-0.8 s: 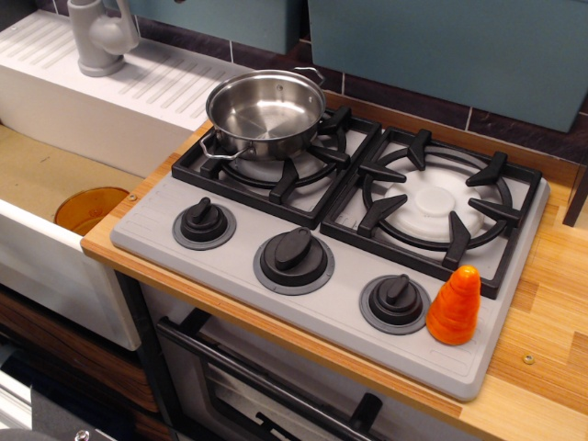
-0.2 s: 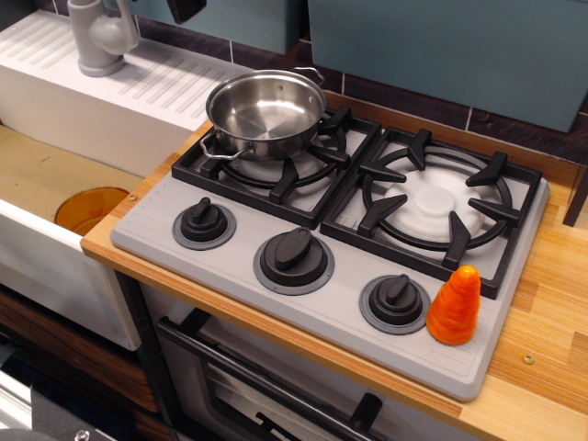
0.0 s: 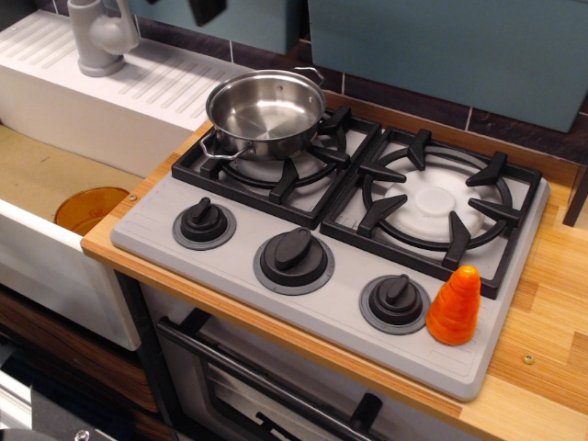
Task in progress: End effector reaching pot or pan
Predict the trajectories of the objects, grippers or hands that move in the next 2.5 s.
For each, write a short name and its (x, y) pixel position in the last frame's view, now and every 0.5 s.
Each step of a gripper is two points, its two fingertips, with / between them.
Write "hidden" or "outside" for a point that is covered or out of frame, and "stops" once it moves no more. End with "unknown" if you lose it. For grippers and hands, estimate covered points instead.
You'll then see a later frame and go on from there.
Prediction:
black robot gripper: (152, 2)/(201, 24) (256, 0)/(317, 13) (288, 0)/(353, 6) (290, 54)/(352, 77) (312, 85)/(374, 111) (319, 108)/(377, 134)

